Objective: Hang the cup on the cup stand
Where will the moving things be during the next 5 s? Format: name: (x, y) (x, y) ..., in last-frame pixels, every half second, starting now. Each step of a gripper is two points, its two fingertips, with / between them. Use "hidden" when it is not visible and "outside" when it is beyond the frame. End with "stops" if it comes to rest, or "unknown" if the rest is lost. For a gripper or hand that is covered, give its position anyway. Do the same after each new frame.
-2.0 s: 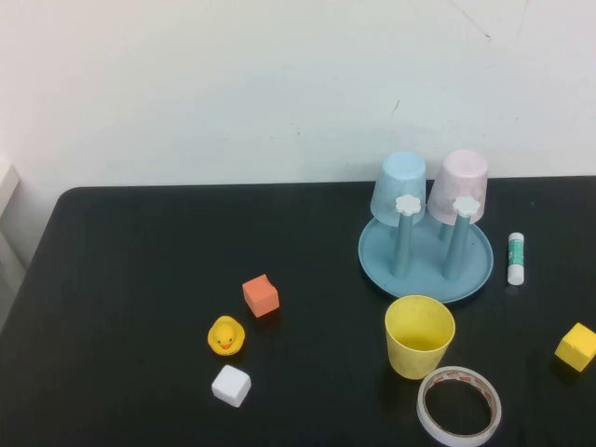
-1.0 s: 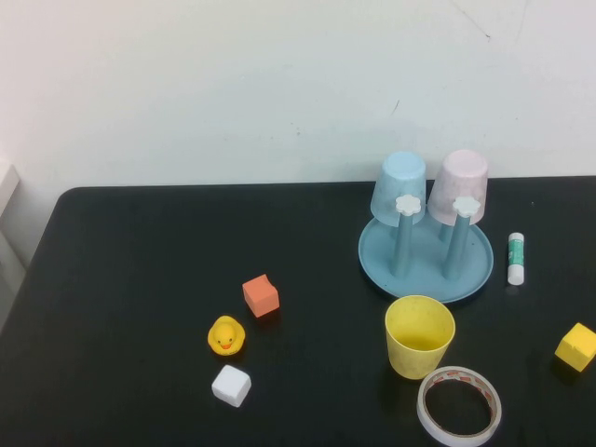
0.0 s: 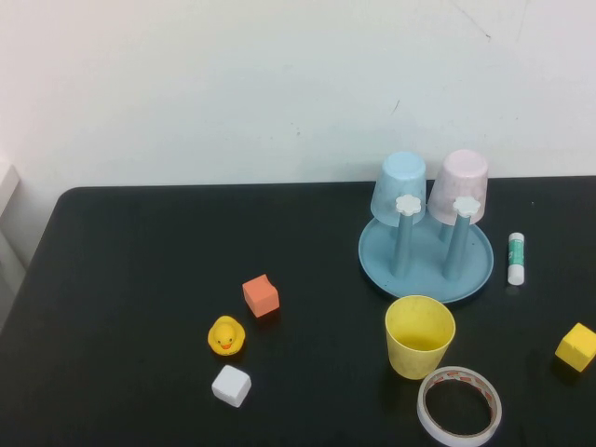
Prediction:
yellow plastic cup: (419, 337) (419, 337) (419, 337) (419, 337) (420, 337) (422, 337) (403, 307) (297, 249) (142, 265) (60, 311) (44, 319)
robot's left gripper: outside outside outside outside outside outside outside (44, 358)/(19, 303) (58, 352)/outside (47, 348)/outside (32, 340)/outside

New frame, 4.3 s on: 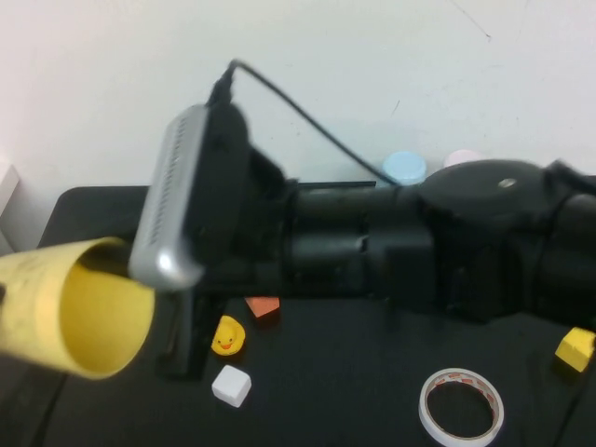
yellow plastic cup: (67, 307) (50, 316) (34, 324) (17, 332) (124, 253) (232, 173) (342, 138) (416, 167) (419, 185) (412, 189) (410, 208)
robot's left gripper: (59, 352)/outside (35, 341)/outside (27, 339)/outside outside (27, 113)/(111, 178) (242, 126)/(277, 189) (372, 73)/(418, 106) (424, 115)/(463, 136) (418, 144)/(454, 166) (416, 143)/(452, 166) (416, 135)/(455, 159)

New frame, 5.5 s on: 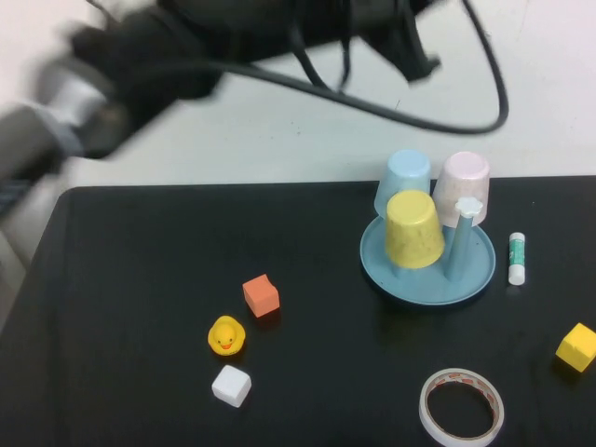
robot's left gripper: outside outside (135, 108)/(136, 109) (147, 329)/(147, 330) outside outside outside outside stops

